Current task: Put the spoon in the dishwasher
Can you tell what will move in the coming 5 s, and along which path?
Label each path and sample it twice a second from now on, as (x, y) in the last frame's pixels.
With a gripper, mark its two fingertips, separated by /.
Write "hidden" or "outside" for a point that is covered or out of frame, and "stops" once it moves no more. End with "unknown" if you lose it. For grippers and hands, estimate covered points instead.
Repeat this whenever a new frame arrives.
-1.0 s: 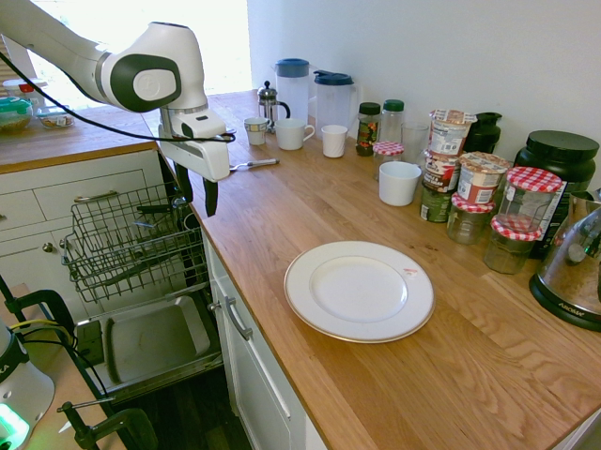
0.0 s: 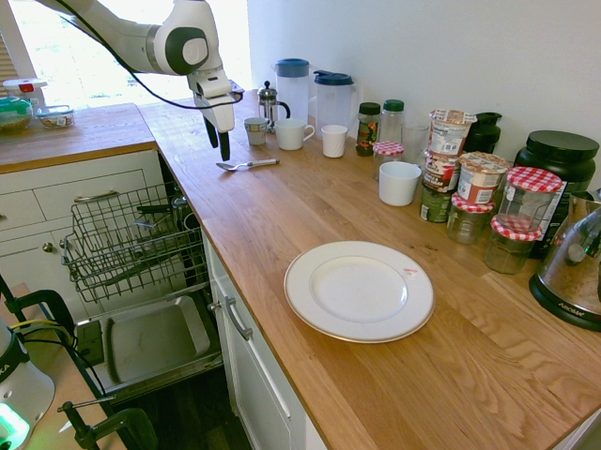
metal spoon: (247, 165) (247, 165) (247, 165) (247, 165) (247, 165) (247, 165) (247, 165) (247, 165) (247, 165) (222, 157) (165, 165)
gripper: (226, 160)/(216, 148) (239, 155)/(233, 144) (248, 165)/(243, 155) (249, 167)/(244, 157) (249, 169)/(244, 159) (249, 170)/(244, 160) (249, 170)/(244, 161) (250, 169)/(247, 164) (249, 166)/(249, 166) (227, 150)/(227, 150) (169, 163)/(169, 163)

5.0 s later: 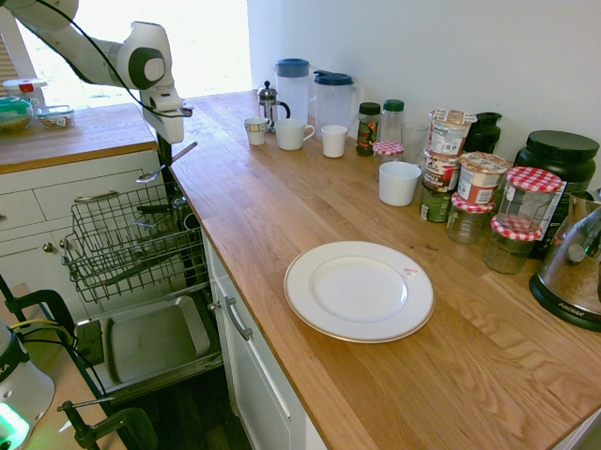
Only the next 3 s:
metal spoon: (165, 165) (115, 202) (115, 227) (133, 241) (139, 253) (139, 262) (139, 263)
gripper: (169, 163)/(169, 163) (109, 211)/(108, 211) (116, 227)/(115, 226) (136, 244)/(136, 243) (139, 247)/(139, 246) (140, 247)/(138, 243) (128, 227)/(124, 217)

